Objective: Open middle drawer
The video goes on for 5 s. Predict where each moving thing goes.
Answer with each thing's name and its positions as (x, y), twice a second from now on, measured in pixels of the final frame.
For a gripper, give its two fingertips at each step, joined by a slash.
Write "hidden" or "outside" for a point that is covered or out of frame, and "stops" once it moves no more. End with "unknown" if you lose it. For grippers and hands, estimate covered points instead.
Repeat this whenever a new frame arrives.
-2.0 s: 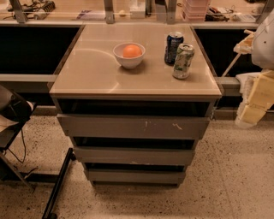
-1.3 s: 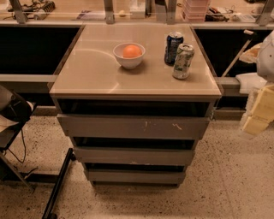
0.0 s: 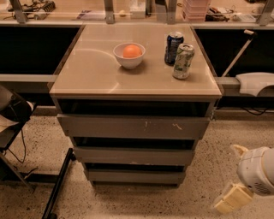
robot gripper: (232, 146)/(215, 208) (232, 147)/(214, 207) (215, 147)/(197, 200) (194, 149)/(177, 196) (188, 157)/(171, 202) (180, 165)/(163, 209) (167, 173)/(152, 213) (164, 168)/(148, 209) (157, 153)/(139, 195) (152, 147)/(135, 189) (155, 139)/(139, 177)

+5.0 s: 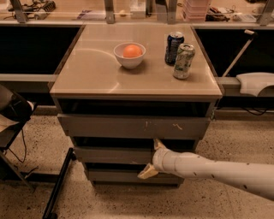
robot gripper: (155, 139)/(139, 177) (163, 140)/(146, 174) (171, 140)/(154, 172) (176, 141)/(159, 169) (178, 141)/(161, 168) (179, 141)/(162, 167) (178, 142)/(165, 164) (176, 143)/(165, 162) (176, 144)/(165, 164) stops

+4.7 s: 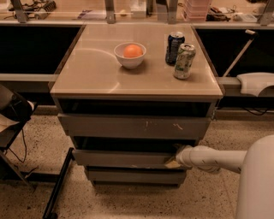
robot gripper: (176, 145)/(166, 165) (175, 147)/(165, 167) (175, 147)/(165, 167) (174, 150)/(166, 168) (174, 150)/(167, 164) (176, 150)/(168, 162) (177, 153)/(170, 162) (181, 163)/(177, 170) (189, 187)/(186, 191) (193, 202)/(190, 206) (193, 202)/(190, 207)

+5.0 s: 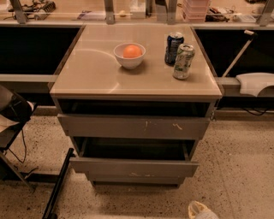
robot gripper: (193, 202)/(190, 207) (207, 196)/(181, 216) (193, 181)/(165, 213) (163, 167)/(143, 210) (147, 167)/(132, 212) (145, 162)/(131, 208) (149, 152)/(133, 199) (152, 143)/(135, 190) (152, 138)/(137, 183) (154, 135)/(141, 179) (158, 136)/(143, 179)

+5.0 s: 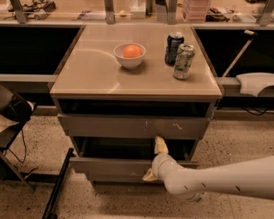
robot gripper: (158, 136)/(143, 179) (160, 146)/(145, 188) (160, 146)/(146, 187) (160, 143)/(146, 184) (161, 145)/(147, 185) (168, 146)/(153, 182) (165, 149)/(153, 178) (163, 152)/(154, 175) (162, 154)/(154, 176) (161, 156)/(154, 177) (161, 159)/(154, 181)

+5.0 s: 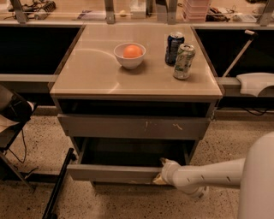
gray drawer: (134, 160) (133, 162) (133, 164) (133, 165) (133, 168) (133, 170) stops
robot gripper: (161, 159)/(154, 181) (161, 163)/(153, 185) (162, 165)/(153, 188) (163, 167)/(153, 191) (164, 170)/(153, 196) (167, 173)/(153, 201) (167, 174)/(153, 202) stops

